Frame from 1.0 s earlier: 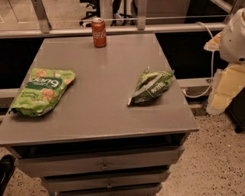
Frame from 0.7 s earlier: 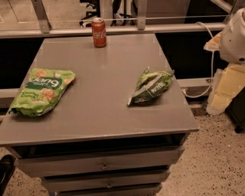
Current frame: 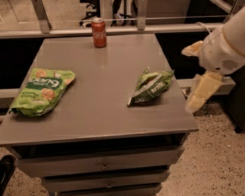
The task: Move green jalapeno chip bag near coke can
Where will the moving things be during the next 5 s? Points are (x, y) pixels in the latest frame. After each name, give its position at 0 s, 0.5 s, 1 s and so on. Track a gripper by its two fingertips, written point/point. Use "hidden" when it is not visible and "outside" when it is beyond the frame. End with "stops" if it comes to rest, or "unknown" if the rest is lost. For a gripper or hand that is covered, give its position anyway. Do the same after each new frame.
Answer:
dark green jalapeno chip bag: (151, 87) (151, 87) (151, 87) (148, 80) (145, 73) (142, 63) (139, 64) (123, 50) (113, 34) (116, 34) (117, 36)
robot gripper with yellow fingers: (183, 52)/(189, 110) (167, 57)/(170, 104) (154, 64)/(152, 97) (148, 65)/(145, 86) (145, 59)/(141, 71) (139, 48)/(136, 59) (134, 48)/(131, 59) (120, 34)/(117, 44) (109, 17)/(108, 28) (112, 17)/(111, 27) (113, 21)/(113, 31)

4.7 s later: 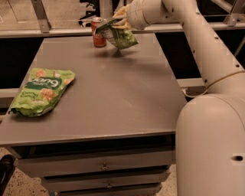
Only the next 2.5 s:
dark green jalapeno chip bag: (116, 34) (118, 37) (119, 41) (120, 44) stops
robot gripper with yellow fingers: (113, 17)/(112, 27) (113, 24)/(113, 33) (114, 30)/(114, 38) (113, 31)/(115, 44) (110, 15)/(116, 53) (126, 7)/(123, 52)

